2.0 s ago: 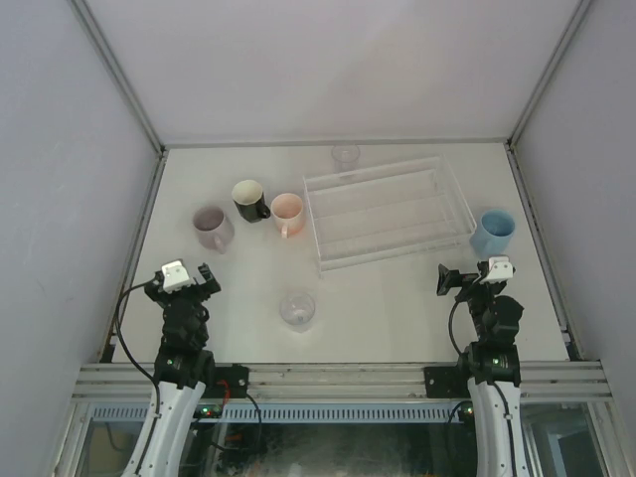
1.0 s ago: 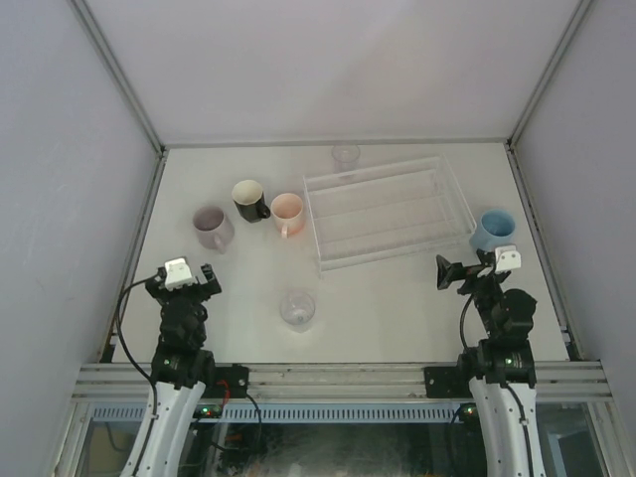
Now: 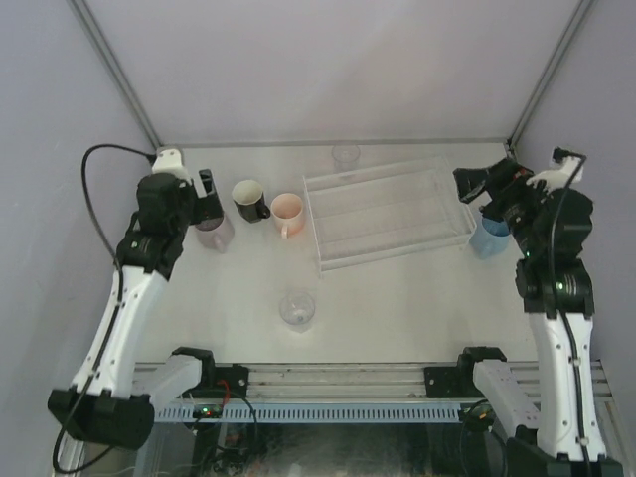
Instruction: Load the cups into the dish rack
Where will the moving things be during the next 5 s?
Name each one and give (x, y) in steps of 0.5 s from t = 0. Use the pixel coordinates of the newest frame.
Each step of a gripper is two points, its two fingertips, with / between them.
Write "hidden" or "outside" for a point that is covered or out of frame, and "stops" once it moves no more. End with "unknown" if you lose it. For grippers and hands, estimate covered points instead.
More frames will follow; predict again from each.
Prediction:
black mug with cream interior: (250, 201) (250, 201) (250, 201) (250, 201) (250, 201) (254, 202) (245, 179) (273, 162) (330, 147) (351, 148) (362, 152)
robot's left gripper: (177, 204)/(215, 196) (193, 188)/(220, 179) (211, 193)/(232, 183) (227, 201)/(240, 195) (233, 204)/(242, 200) (241, 202)/(241, 202) (230, 185)/(230, 185) (251, 172)/(251, 172) (317, 145)/(317, 145) (338, 148)/(338, 148) (344, 161)/(344, 161)
robot's right gripper: (456, 169)/(485, 182) (428, 190)/(452, 202) (425, 185)/(448, 197) (425, 184)/(448, 196) (426, 183)/(450, 196) (426, 184)/(449, 196) (403, 186)/(423, 195) (368, 190)/(375, 200) (356, 196)/(358, 209) (360, 178)/(359, 190) (353, 175)/(352, 184)

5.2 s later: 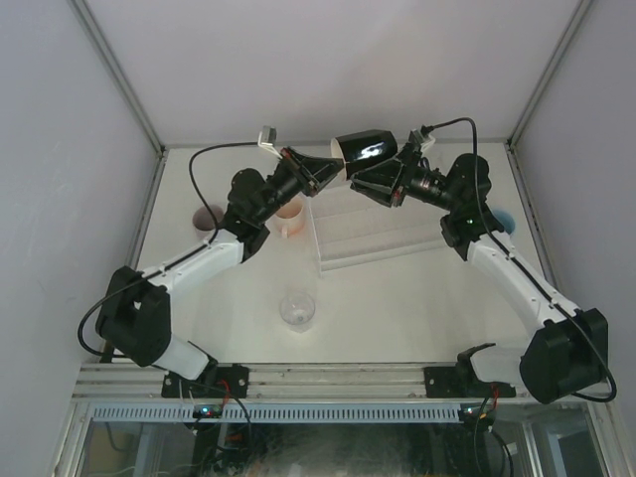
black mug with cream interior: (364, 154) (370, 156) (411, 158) (421, 161) (425, 169) (424, 174) stops
robot's left gripper: (346, 161)/(346, 161) (345, 168)/(348, 163) (291, 182)/(300, 173) (257, 200)/(270, 191) (221, 222)/(244, 207) (218, 226)/(242, 211) (213, 225)/(237, 211) (213, 229)/(238, 215) (223, 247)/(248, 234) (235, 207)/(260, 198) (256, 211)/(280, 206)
robot's right gripper: (351, 177)/(350, 183) (357, 178)/(358, 180) (392, 177)/(393, 180) (409, 179)/(411, 180) (420, 188)/(422, 189) (421, 192)/(423, 193) (419, 192)/(423, 193) (410, 192)/(421, 196) (403, 176)/(414, 179) (400, 188)/(415, 192) (409, 184)/(423, 190)

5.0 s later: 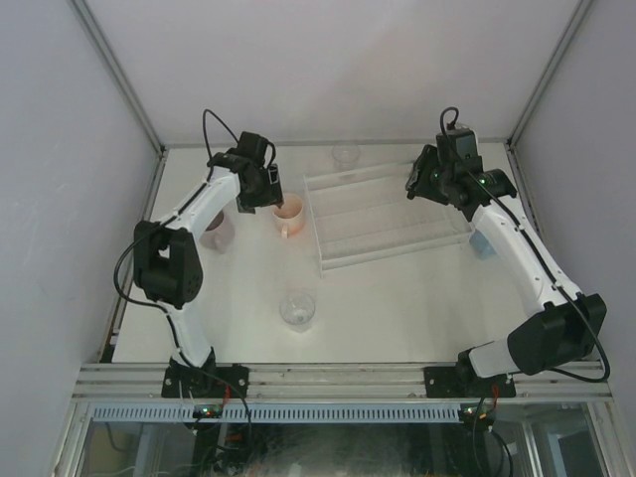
peach mug: (288, 214) (287, 214) (283, 205) (279, 191) (292, 168) (332, 170) (360, 171) (359, 167) (392, 180) (431, 193) (441, 194)
robot's left gripper: (256, 212)/(280, 207) (263, 218)/(276, 215) (271, 217)/(273, 216) (263, 217)/(263, 217) (279, 174)/(279, 174) (338, 172)/(338, 172) (351, 185)/(351, 185) (352, 182)/(351, 178) (321, 201)/(325, 181) (279, 219)/(292, 203) (256, 216)/(270, 201)
robot's right gripper: (409, 185)/(423, 190) (409, 185)/(423, 191) (412, 186)/(425, 191) (398, 191)/(410, 195) (366, 206)/(372, 212) (353, 204)/(356, 210) (349, 191)/(350, 198) (352, 189)/(352, 190) (383, 193)/(384, 195) (422, 213)/(424, 214) (432, 207)/(434, 208)

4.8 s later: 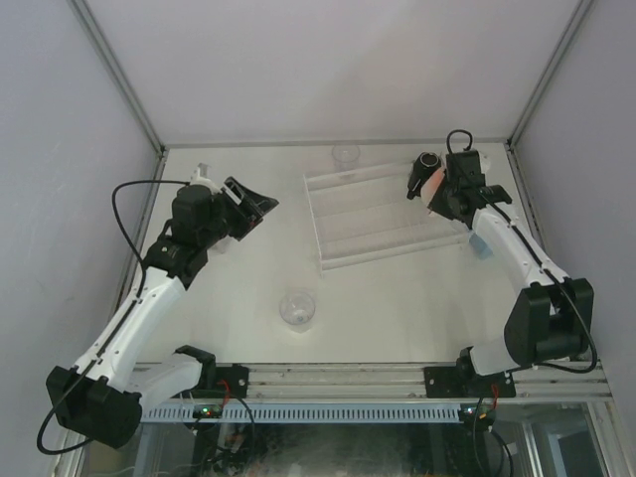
light blue mug: (492, 234) (492, 234) (492, 234) (492, 234) (492, 234) (492, 234) (492, 234) (492, 234) (498, 236) (520, 203) (442, 176)
robot's left gripper: (262, 217)/(276, 201) (252, 219)/(267, 204) (244, 221)/(259, 207) (242, 222)/(258, 208) (241, 224)/(259, 211) (244, 229)/(263, 218) (250, 229)/(269, 218) (253, 228)/(272, 217) (261, 220)/(280, 211) (287, 229)/(304, 221) (324, 206)/(333, 196)
robot's right gripper: (432, 206)/(435, 208) (431, 214)/(434, 215) (429, 218)/(431, 218) (428, 217)/(436, 220) (425, 203)/(436, 207) (494, 194)/(504, 201) (482, 210)/(491, 215) (478, 223)/(483, 226) (491, 226)/(491, 226) (519, 180)/(519, 180) (441, 148)/(441, 148)

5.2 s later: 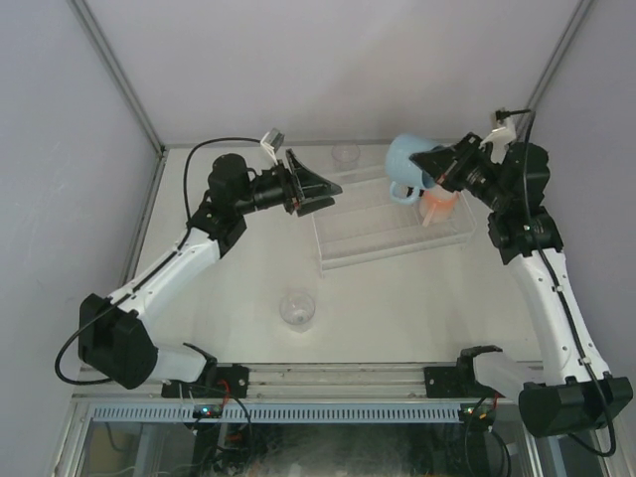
light blue mug: (414, 166) (372, 165) (359, 156) (354, 153) (355, 155) (359, 164) (365, 162) (374, 175) (381, 184) (389, 183) (393, 183)
robot's left gripper: (335, 201)/(341, 189) (353, 200)/(356, 189) (360, 193)/(360, 181) (361, 184)/(358, 173) (361, 183)/(360, 180) (360, 197)/(362, 194) (362, 181)/(367, 180) (364, 196)/(369, 197) (366, 201)/(371, 202) (376, 198)/(381, 200) (377, 190)/(393, 196)
robot's right gripper: (413, 156)/(413, 156) (379, 151)/(379, 151) (360, 150)/(360, 150) (358, 146)/(358, 146) (358, 145)/(358, 145) (390, 162)/(396, 166) (442, 175)/(451, 183) (452, 176)/(463, 184) (451, 182)/(461, 191) (447, 189)/(458, 196) (445, 191)/(457, 199)

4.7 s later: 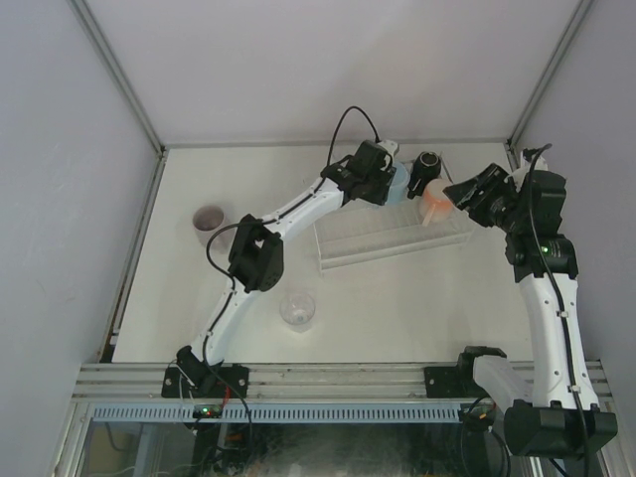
robot's left gripper: (376, 194)/(388, 198) (377, 188)/(395, 194) (365, 192)/(388, 200) (330, 143)/(356, 143) (324, 150)/(346, 144) (316, 146)/(336, 139) (322, 155)/(339, 148) (324, 157)/(340, 151) (325, 157)/(339, 152) stops

